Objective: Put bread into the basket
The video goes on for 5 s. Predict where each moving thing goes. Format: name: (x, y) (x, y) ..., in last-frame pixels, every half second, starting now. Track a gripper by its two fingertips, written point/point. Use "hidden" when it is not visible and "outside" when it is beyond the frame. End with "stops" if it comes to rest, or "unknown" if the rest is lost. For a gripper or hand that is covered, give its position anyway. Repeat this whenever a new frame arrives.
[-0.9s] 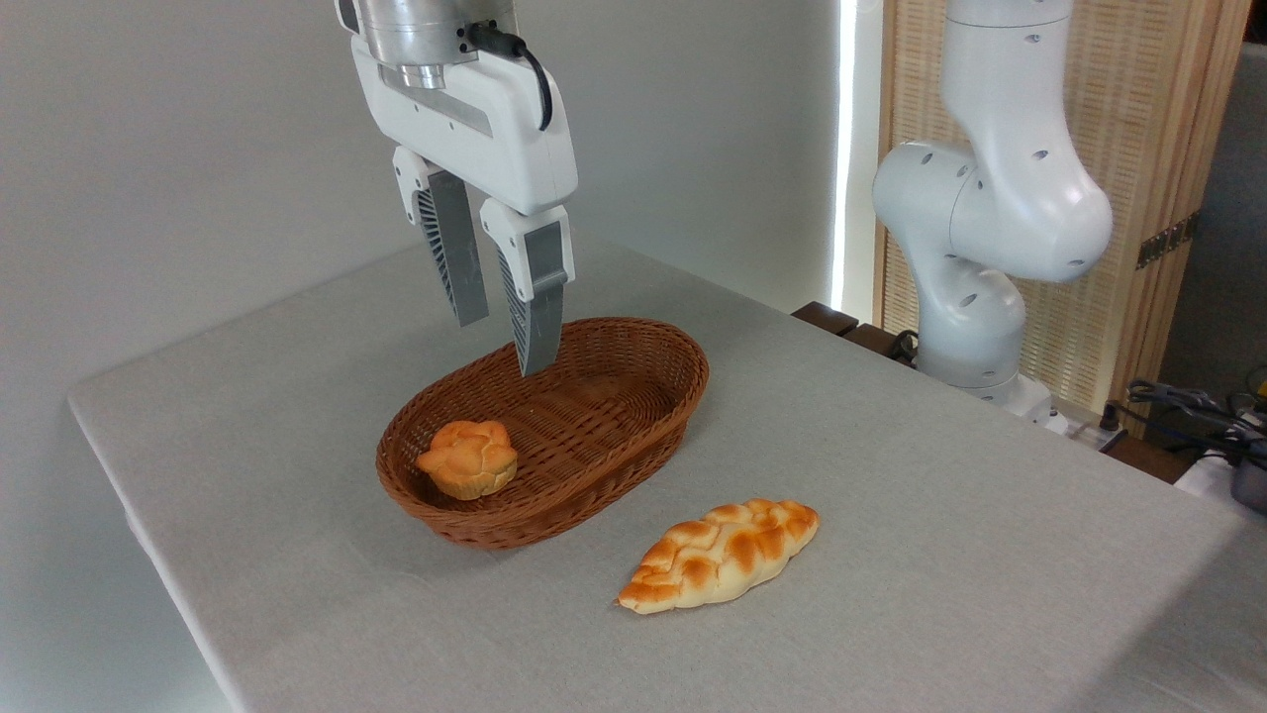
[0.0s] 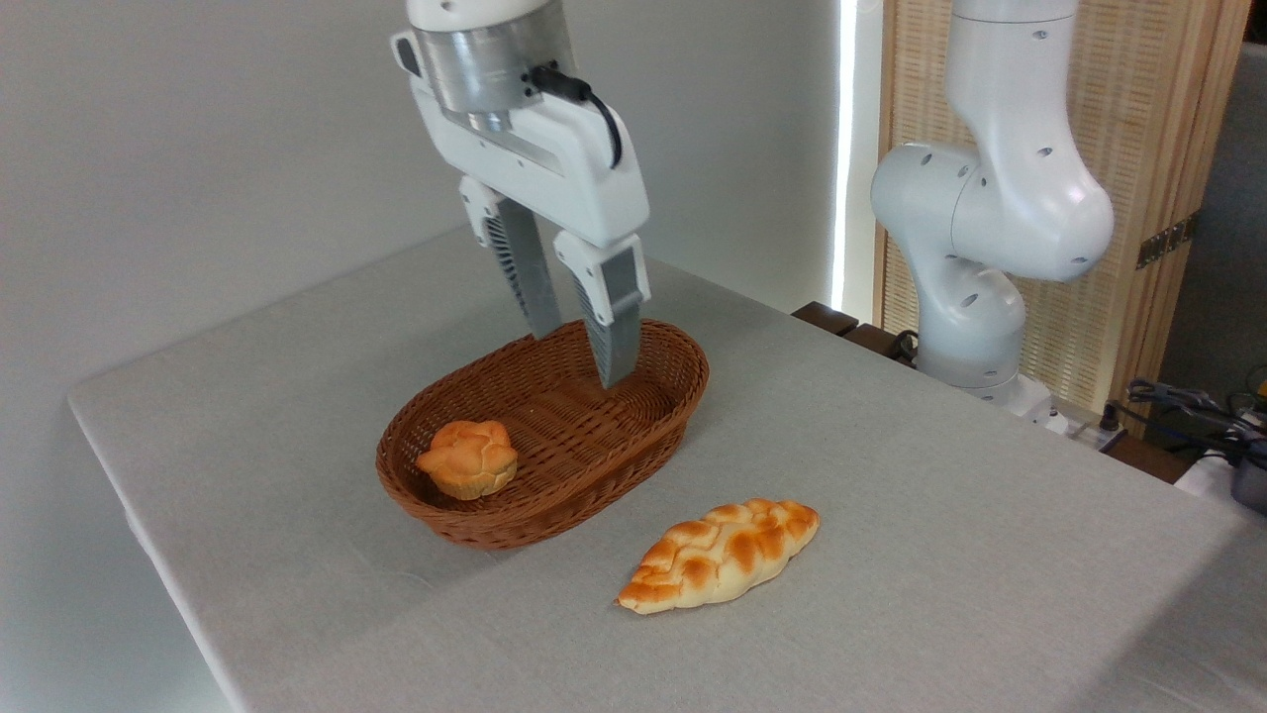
long braided bread: (719, 555) (719, 555) (719, 555) (719, 555) (719, 555) (718, 555) (711, 542) (666, 466) (582, 365) (581, 391) (584, 396)
robot gripper: (548, 333)/(618, 382) (665, 423)/(728, 481) (711, 479)/(767, 541) (722, 507)/(774, 568) (721, 523)/(770, 580) (708, 534)/(751, 587) (712, 535)/(735, 561) (665, 452)/(691, 478) (578, 352)/(601, 376) (572, 379)/(593, 403) (550, 365)/(578, 396)

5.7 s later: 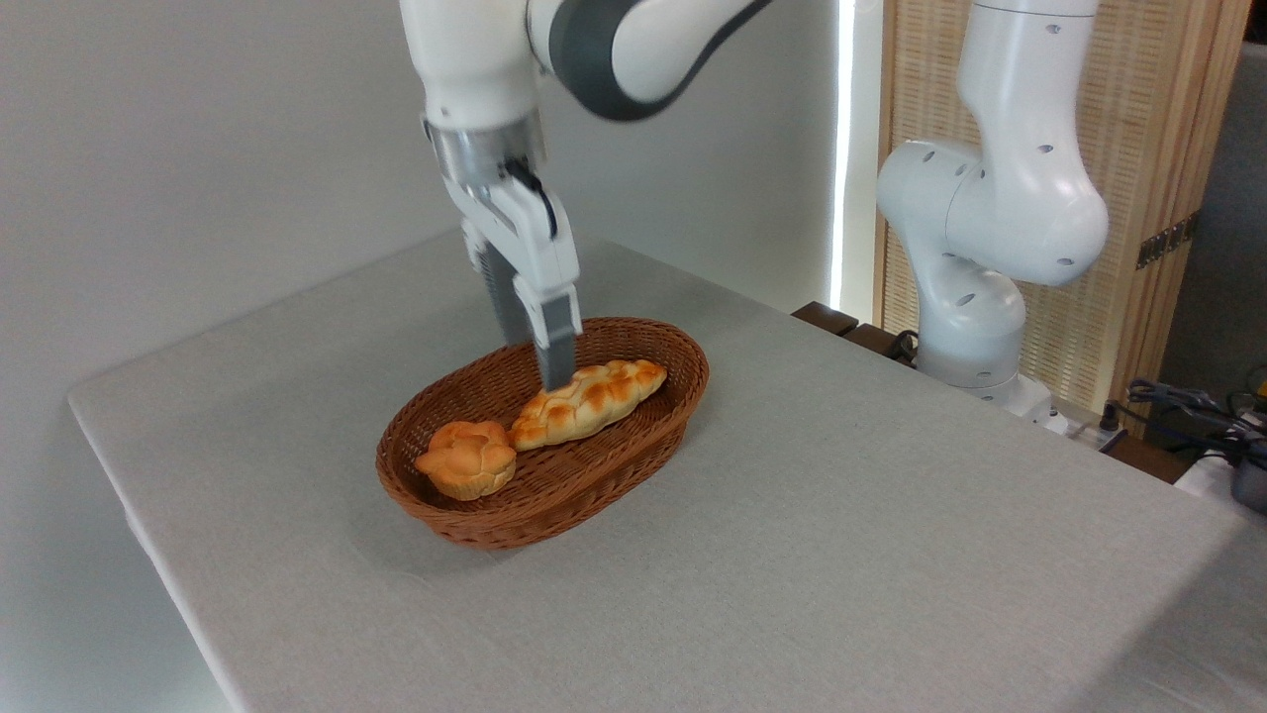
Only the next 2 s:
robot gripper: (521, 345)/(558, 386) (469, 279)/(527, 329) (445, 287)/(509, 341) (455, 289)/(511, 339) (454, 311)/(517, 355)

